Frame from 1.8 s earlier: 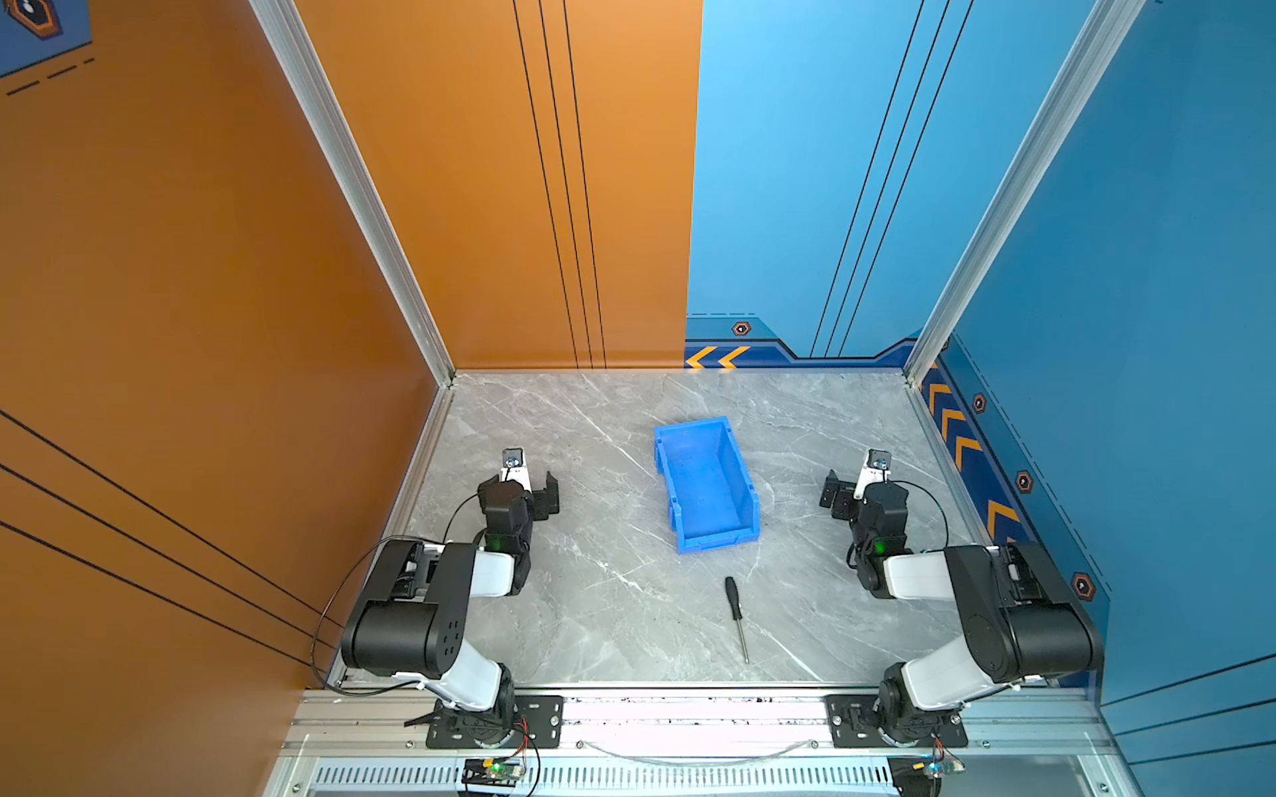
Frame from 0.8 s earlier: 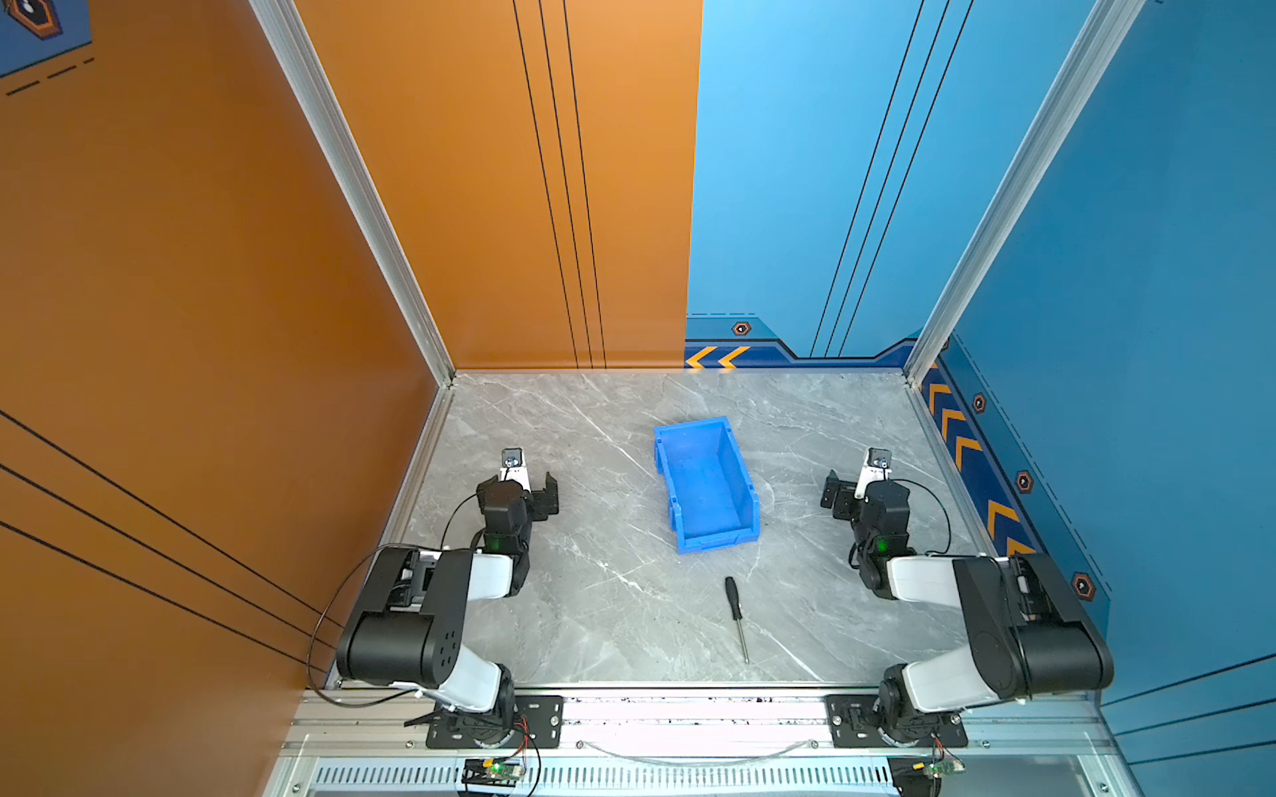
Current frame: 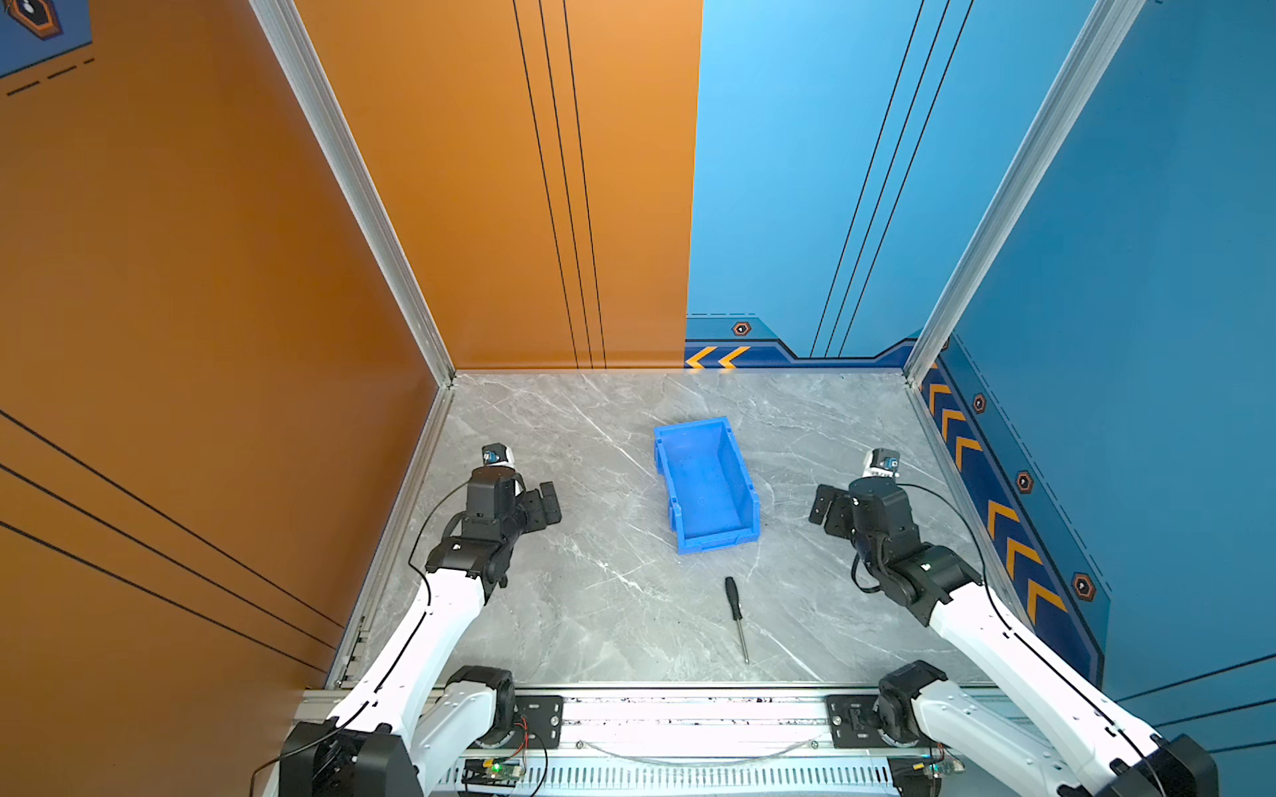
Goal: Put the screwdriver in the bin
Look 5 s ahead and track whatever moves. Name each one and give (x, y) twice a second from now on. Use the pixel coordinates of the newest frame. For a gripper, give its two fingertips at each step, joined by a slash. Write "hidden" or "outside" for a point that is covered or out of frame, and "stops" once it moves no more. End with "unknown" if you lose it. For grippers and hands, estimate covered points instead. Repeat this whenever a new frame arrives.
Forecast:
black-handled screwdriver: (736, 616) (736, 616) (736, 616) (736, 616) (736, 616) (736, 616) (734, 616) (728, 596) (724, 582) hidden (706, 486)
left gripper: (498, 490)/(552, 484) (542, 502)/(589, 516) (561, 517)/(602, 541) (566, 525)/(606, 551) (569, 528)/(609, 555) (570, 528)/(610, 556) (569, 527)/(609, 554) (572, 524)/(613, 549) (583, 526)/(626, 545) (603, 529)/(648, 549) (613, 526)/(658, 549)
right gripper: (817, 488)/(871, 490) (776, 545)/(821, 533) (753, 573)/(794, 558) (730, 599)/(762, 583) (721, 607)/(750, 594) (721, 606)/(744, 598) (722, 606)/(739, 600) (716, 587)/(732, 582) (706, 540)/(722, 536) (700, 492)/(716, 489) (698, 480)/(713, 478)

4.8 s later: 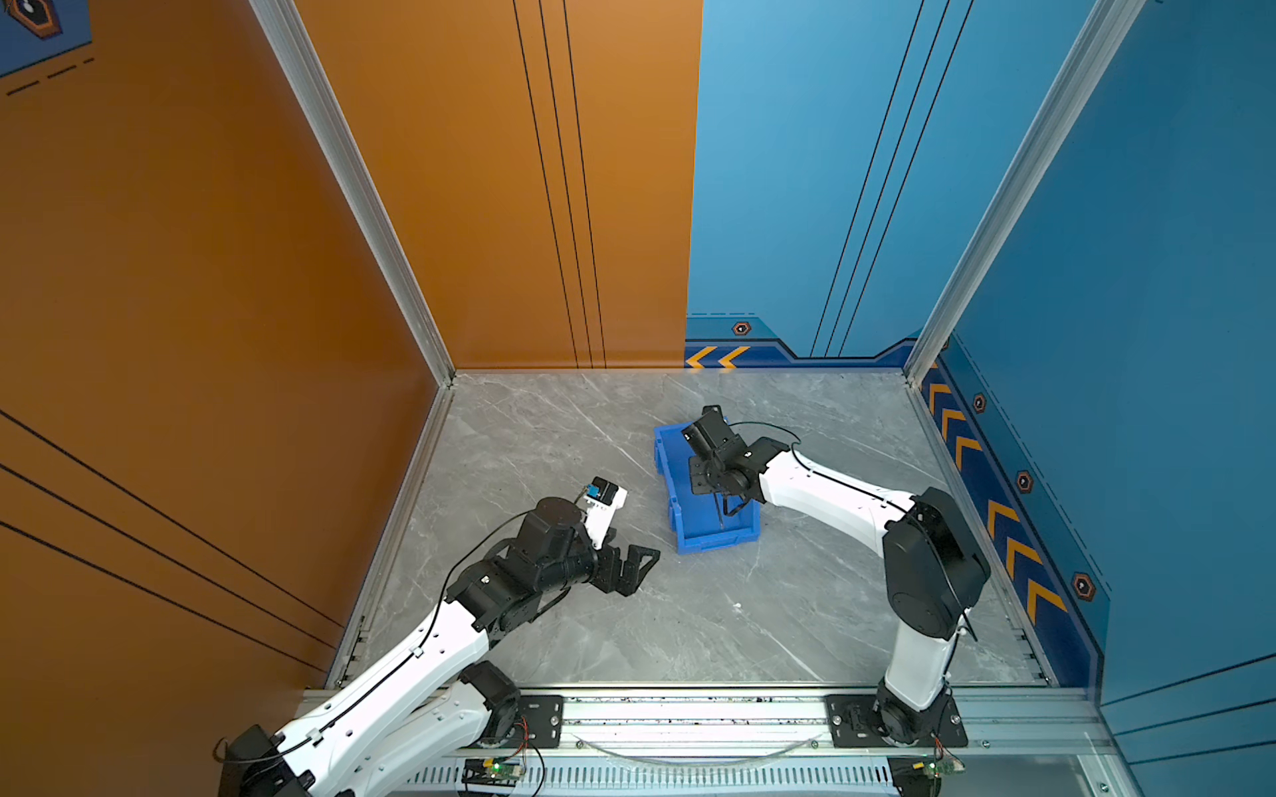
left gripper: (616, 528)/(660, 554) (611, 525)/(656, 546) (607, 523)/(652, 543) (603, 522)/(649, 541) (600, 522)/(646, 540) (580, 528)/(632, 542) (532, 523)/(587, 523) (491, 515)/(551, 510) (486, 502)/(545, 498) (490, 489)/(547, 486) (489, 481)/(547, 475)
right gripper: (700, 480)/(716, 478) (697, 483)/(711, 481) (695, 486)/(710, 484) (692, 485)/(712, 482) (686, 482)/(716, 478) (678, 478)/(718, 470) (764, 466)/(811, 462) (837, 475)/(886, 481) (855, 485)/(904, 496) (842, 495)/(894, 503) (838, 486)/(892, 492)

